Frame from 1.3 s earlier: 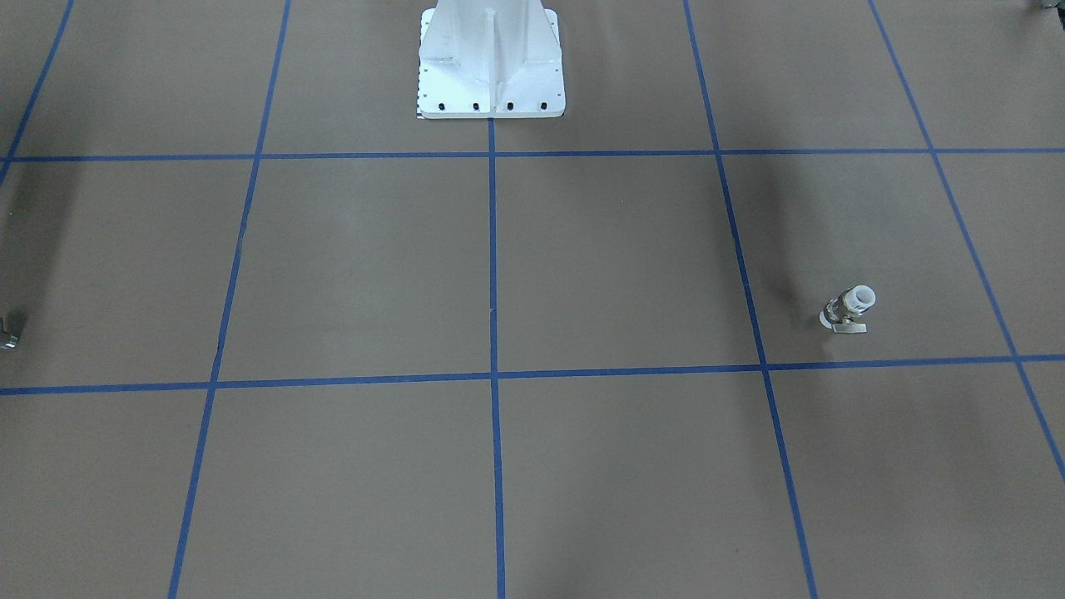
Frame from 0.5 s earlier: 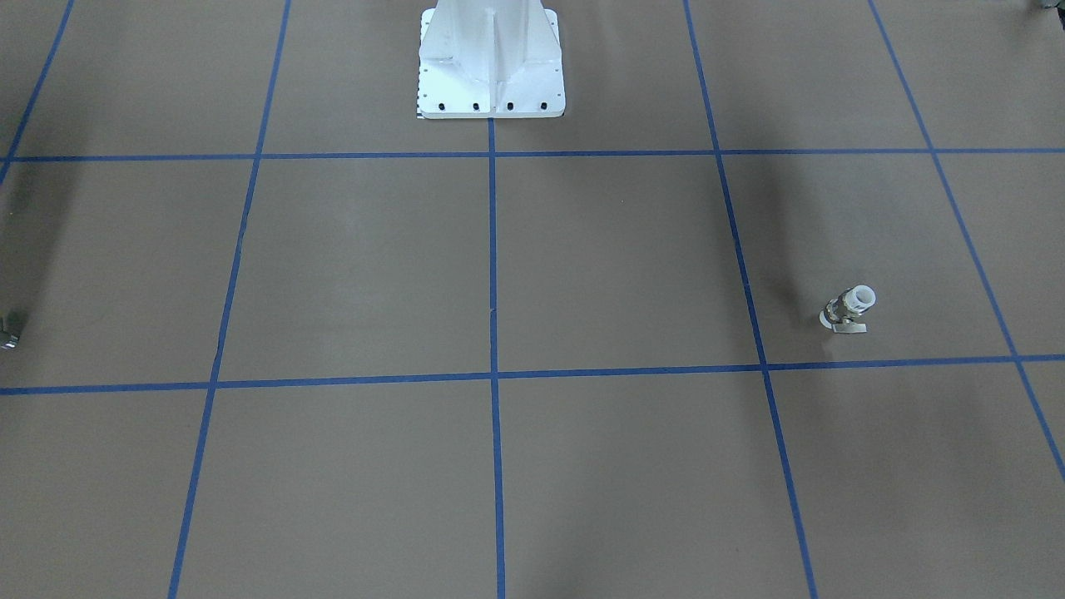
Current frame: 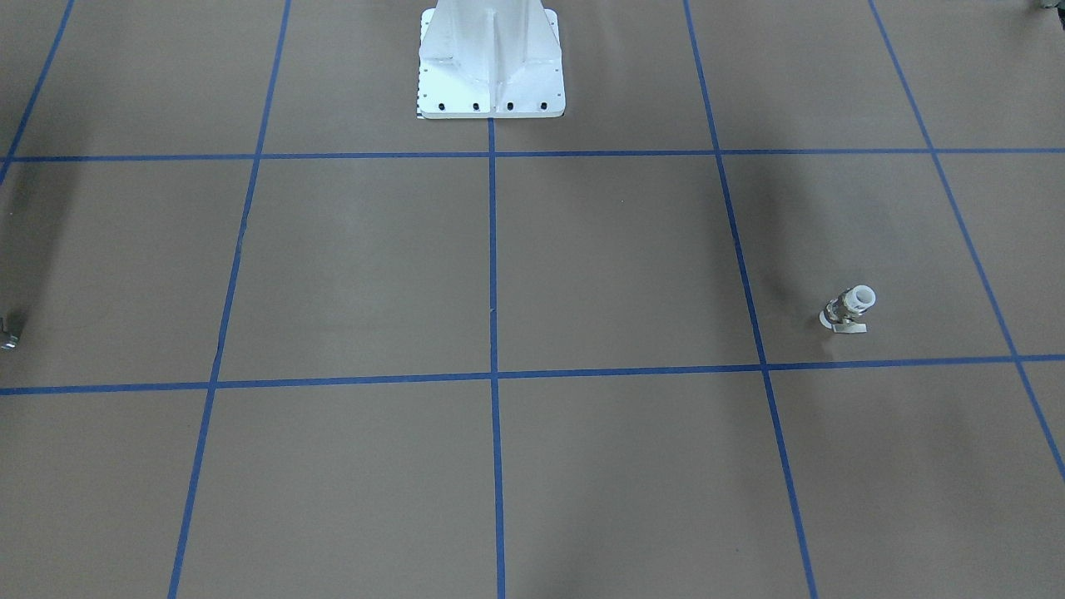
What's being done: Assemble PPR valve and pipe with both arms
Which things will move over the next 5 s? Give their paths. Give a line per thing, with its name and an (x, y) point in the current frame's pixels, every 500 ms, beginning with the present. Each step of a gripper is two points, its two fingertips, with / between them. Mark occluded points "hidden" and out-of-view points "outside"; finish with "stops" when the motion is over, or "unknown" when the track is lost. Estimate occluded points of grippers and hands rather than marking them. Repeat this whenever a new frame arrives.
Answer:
white PPR valve with handle: (847, 310) (847, 310) (847, 310) (847, 310) (847, 310) (847, 310) (847, 310) (843, 305) (823, 280) (767, 272) (649, 292)
robot's left gripper: outside outside/(1060, 258) (985, 294)/(919, 280) (917, 297)/(854, 285) (902, 301)/(839, 293) (891, 316)/(830, 309) (886, 315)/(829, 309) (869, 310)/(835, 306) (855, 276)/(826, 274) (792, 260)/(761, 261) (625, 278)/(594, 283)

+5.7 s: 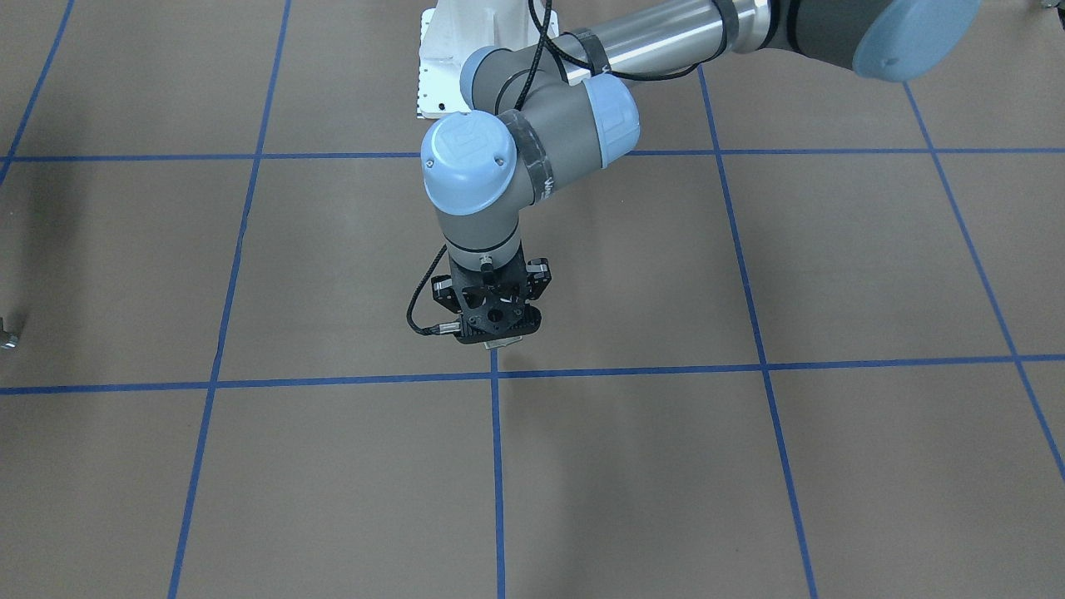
robot's left gripper: (511, 312)/(479, 317) (509, 316)/(478, 320) (506, 312)/(476, 316) (503, 312)/(473, 315) (504, 312)/(474, 315) (504, 312)/(474, 314) (512, 313)/(476, 314) (523, 309)/(463, 311) (514, 303)/(449, 303) (595, 285)/(526, 283) (674, 272)/(603, 265)

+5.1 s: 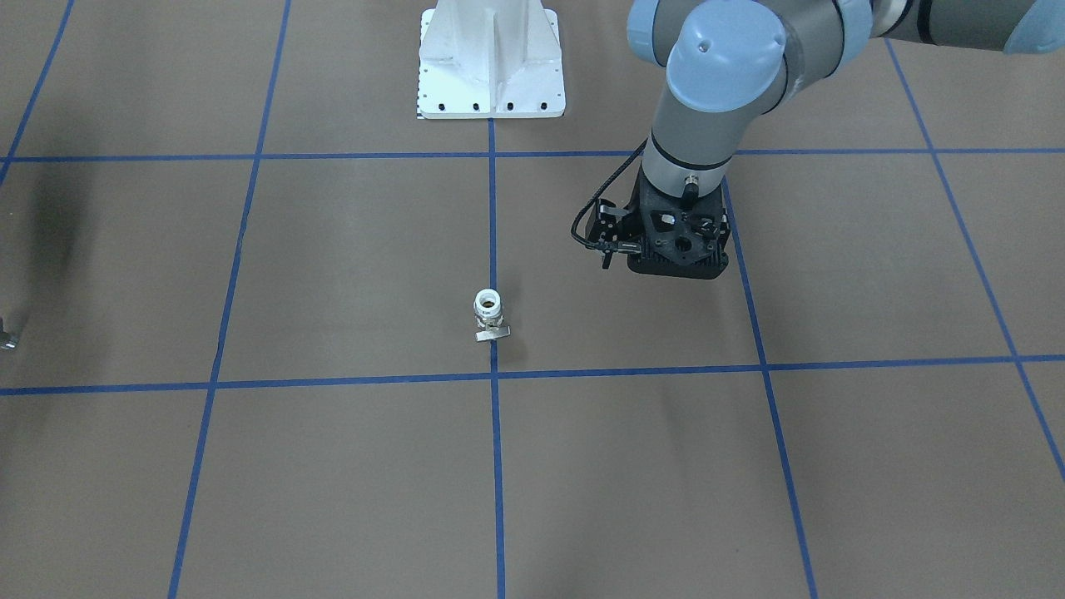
robot's right gripper: outside outside (6, 328)/outside (17, 327)/outside (19, 328)/outside (16, 329)/outside (14, 330)/outside (12, 333)/outside stops

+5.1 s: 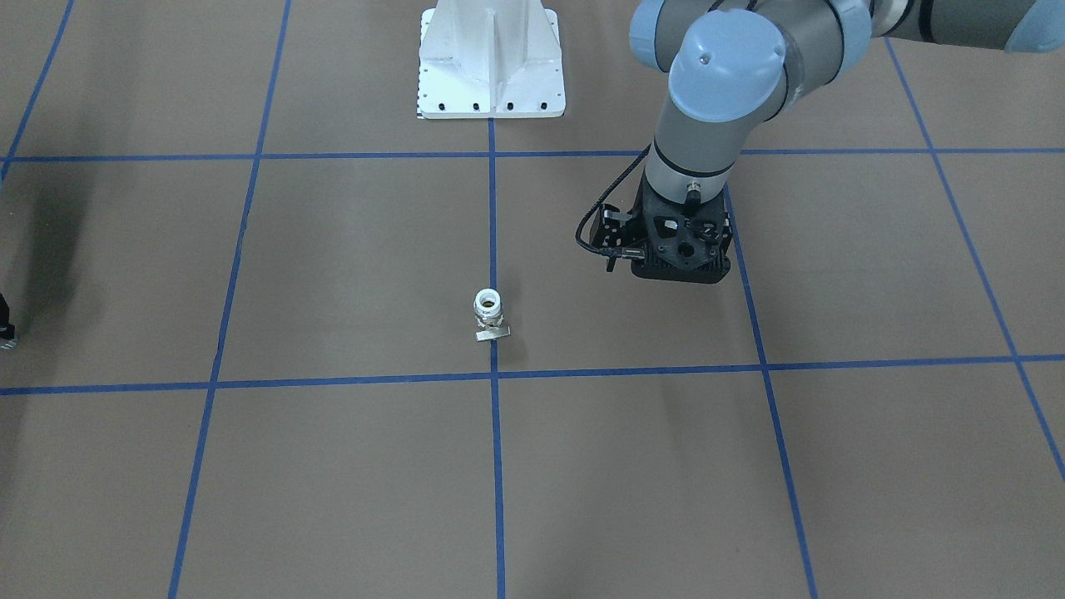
small metal pipe fitting: (7, 334) (21, 356) (36, 378) (99, 379) (272, 332) (430, 289) hidden hidden hidden hidden hidden
robot's left gripper: (679, 275)/(610, 268) (679, 274)/(609, 268) (682, 276)/(612, 269) (747, 301)/(675, 290) (843, 321)/(769, 308) (857, 319)/(783, 305) (857, 339)/(786, 324) (858, 349)/(787, 334) stops
robot's right gripper: (5, 338)/outside outside outside (116, 382)/(92, 379) (312, 333)/(289, 327) (432, 292)/(410, 287) (483, 285)/(461, 281) (497, 286)/(476, 282) (491, 296)/(470, 292) stops

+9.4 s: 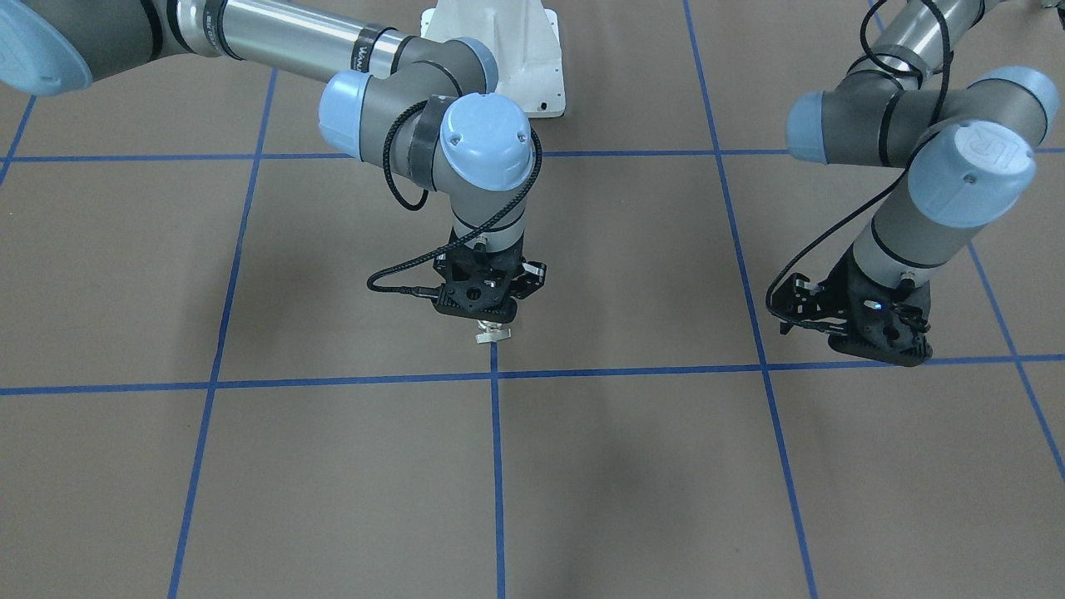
robot's left gripper: (855, 347)/(785, 332) (856, 347)/(785, 332) (855, 347)/(785, 332) (879, 341)/(807, 323) (1029, 319)/(951, 299) outside/(1055, 268) outside outside outside stops
robot's right gripper: (496, 307)/(476, 304) (508, 307)/(460, 300) (517, 305)/(454, 295) (477, 281)/(404, 274) (219, 277)/(130, 280) outside outside outside outside outside outside

